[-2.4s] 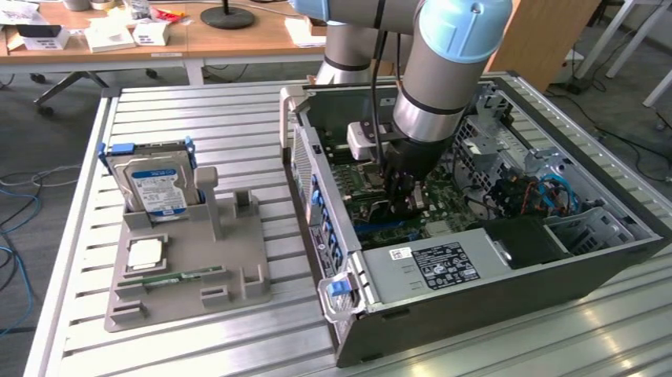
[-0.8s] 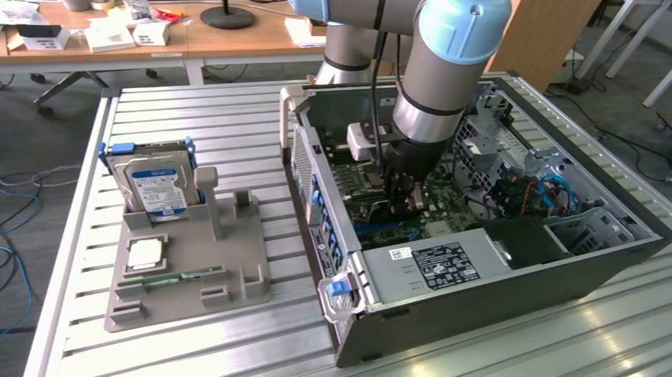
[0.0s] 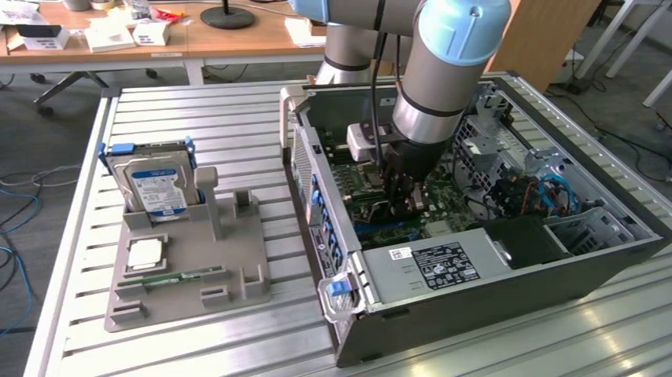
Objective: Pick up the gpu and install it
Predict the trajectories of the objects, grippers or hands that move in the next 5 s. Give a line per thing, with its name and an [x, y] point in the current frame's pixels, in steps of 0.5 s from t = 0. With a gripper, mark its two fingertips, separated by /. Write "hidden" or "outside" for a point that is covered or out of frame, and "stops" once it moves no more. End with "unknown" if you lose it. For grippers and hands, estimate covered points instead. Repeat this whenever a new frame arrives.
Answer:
gripper: [387, 207]/[390, 216] [386, 205]/[391, 218] [386, 205]/[391, 218] [384, 206]/[389, 218] [383, 205]/[388, 218] [384, 203]/[388, 215] [385, 199]/[390, 211] [386, 195]/[391, 208] [388, 191]/[392, 203] [389, 185]/[394, 198] [391, 180]/[396, 193]

